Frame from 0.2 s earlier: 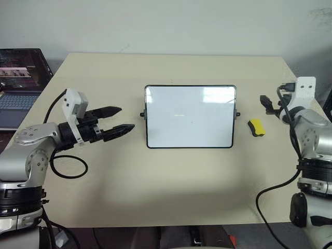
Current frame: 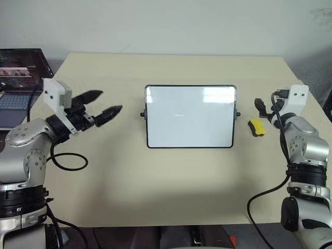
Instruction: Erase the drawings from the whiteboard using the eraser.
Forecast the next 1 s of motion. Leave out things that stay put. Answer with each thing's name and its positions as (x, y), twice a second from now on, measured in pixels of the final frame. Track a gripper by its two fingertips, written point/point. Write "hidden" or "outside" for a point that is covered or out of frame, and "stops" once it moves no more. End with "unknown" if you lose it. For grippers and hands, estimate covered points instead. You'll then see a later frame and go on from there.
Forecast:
left gripper: (103, 92)/(122, 106) (72, 95)/(96, 98) (72, 110)/(96, 109)
right gripper: (256, 99)/(280, 99) (250, 104)/(274, 104) (244, 110)/(268, 112)

